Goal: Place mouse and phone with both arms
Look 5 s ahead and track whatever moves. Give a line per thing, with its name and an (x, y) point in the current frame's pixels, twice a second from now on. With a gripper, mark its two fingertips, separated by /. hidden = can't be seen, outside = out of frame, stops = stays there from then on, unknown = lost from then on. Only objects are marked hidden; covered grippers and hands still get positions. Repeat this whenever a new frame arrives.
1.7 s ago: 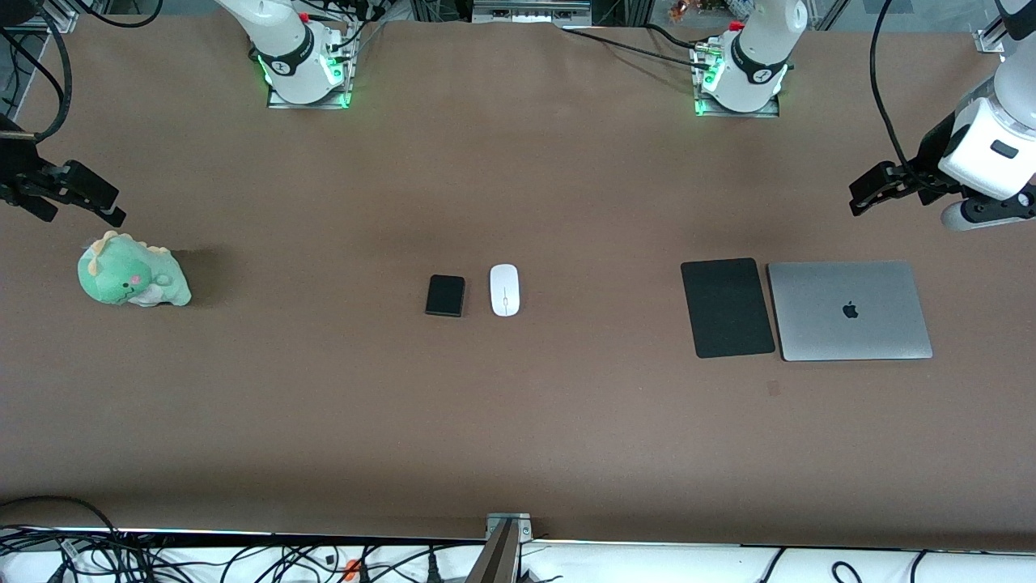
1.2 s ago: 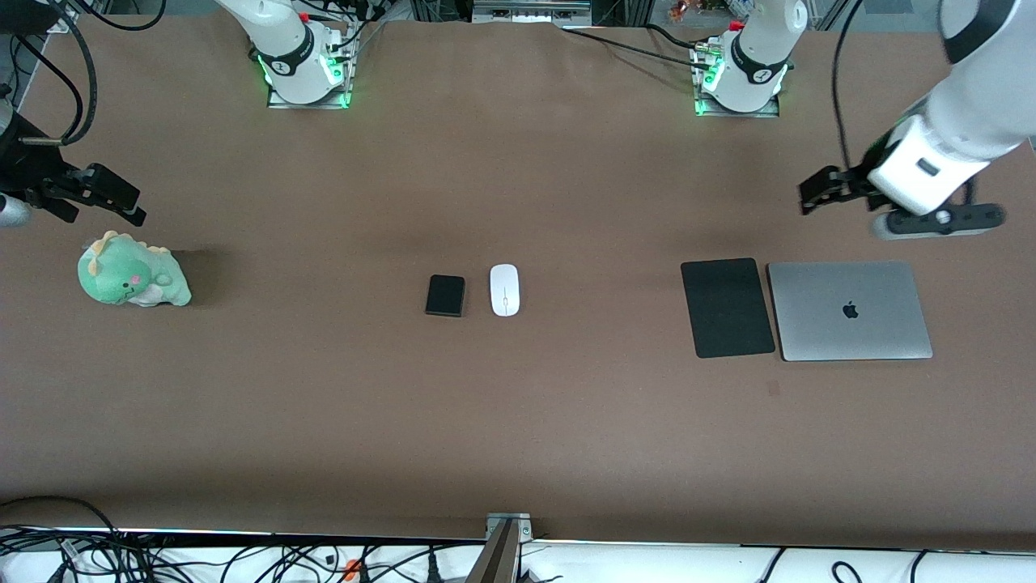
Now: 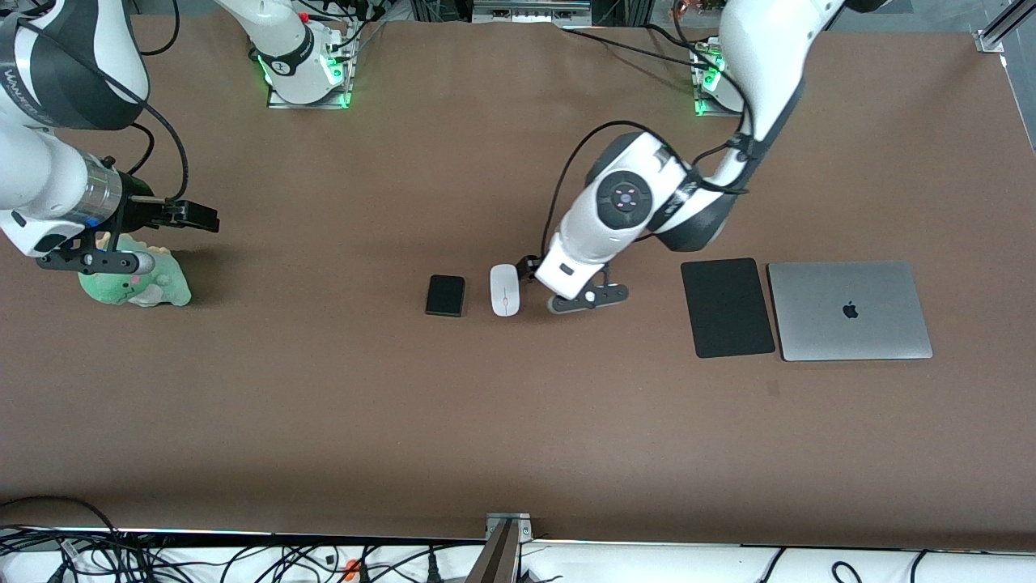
white computer mouse: (505, 290) (505, 290) (505, 290) (506, 290) (507, 292) (523, 306) (570, 322) (640, 321) (706, 300) (733, 298) (737, 304)
robot's left gripper: (531, 277)/(576, 269) (493, 275)/(535, 273) (486, 277)/(527, 276) (485, 279)/(526, 278) (493, 282)/(520, 281) (500, 291)/(526, 291) (557, 322)/(586, 322) (625, 308)/(654, 310) (686, 287)/(714, 287) (716, 288)/(743, 285) (726, 300)/(753, 298)
robot's right gripper: (159, 223)/(213, 226) (165, 226)/(219, 230) (169, 229)/(222, 233) (169, 229)/(222, 234) (169, 229)/(222, 234) (173, 230)/(226, 235) (173, 232)/(226, 236) (201, 237)/(254, 243) (289, 256)/(339, 265) (378, 280)/(424, 284) (415, 291)/(459, 291)

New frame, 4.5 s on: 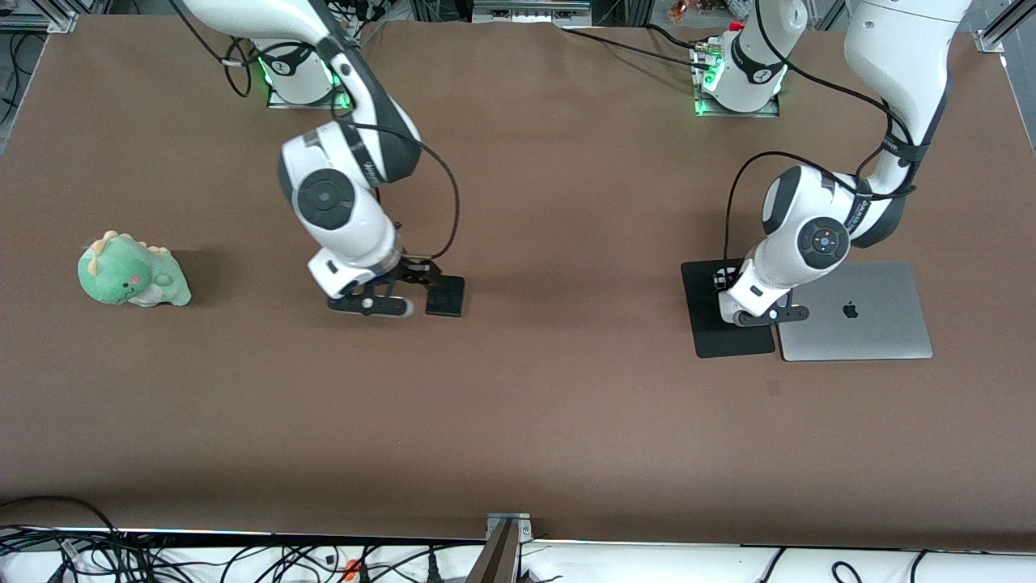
small black phone: (445, 295) (445, 295) (445, 295) (445, 295) (445, 295) (427, 300) (358, 313) (268, 312) (253, 303) (238, 295) (238, 295)
robot's left gripper: (716, 288)/(743, 285) (726, 300)/(753, 298) (725, 304)/(767, 301) (747, 294)/(796, 290) (801, 252)/(859, 244) (861, 224)/(925, 216) (859, 220)/(924, 213) (845, 218)/(911, 212) stops
robot's right gripper: (379, 280)/(426, 284) (415, 291)/(459, 292) (421, 299)/(462, 299) (424, 299)/(465, 298) (426, 301)/(460, 301) (408, 299)/(443, 299) (340, 318)/(377, 315) (250, 316)/(287, 317) (223, 299)/(258, 301) (220, 297)/(254, 298) (214, 298)/(256, 298)

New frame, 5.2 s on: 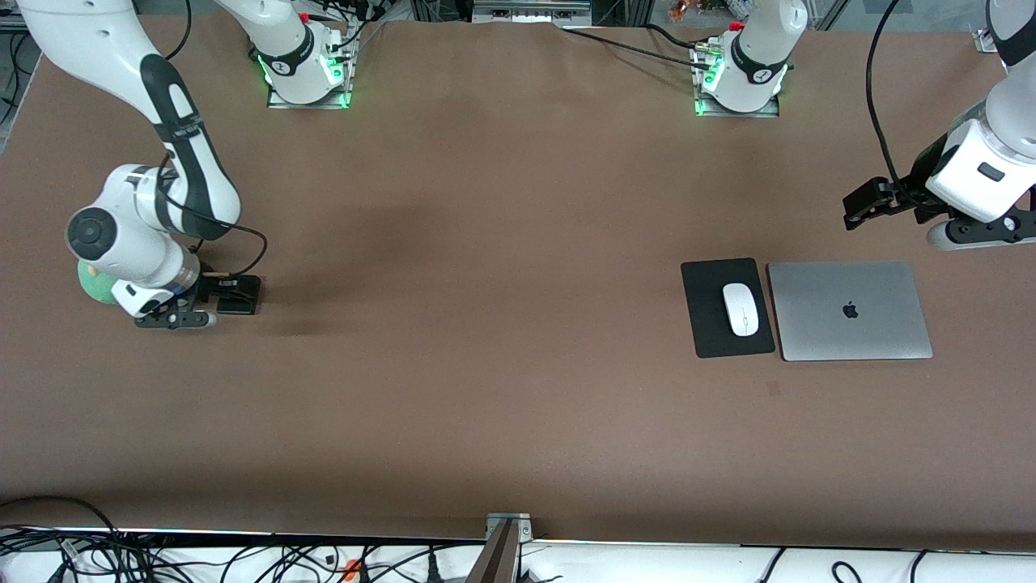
robot's right gripper: (207, 298)/(250, 297) (177, 285)/(223, 283) (113, 236)/(166, 233) (77, 189)/(137, 188) (54, 170)/(118, 172) stops

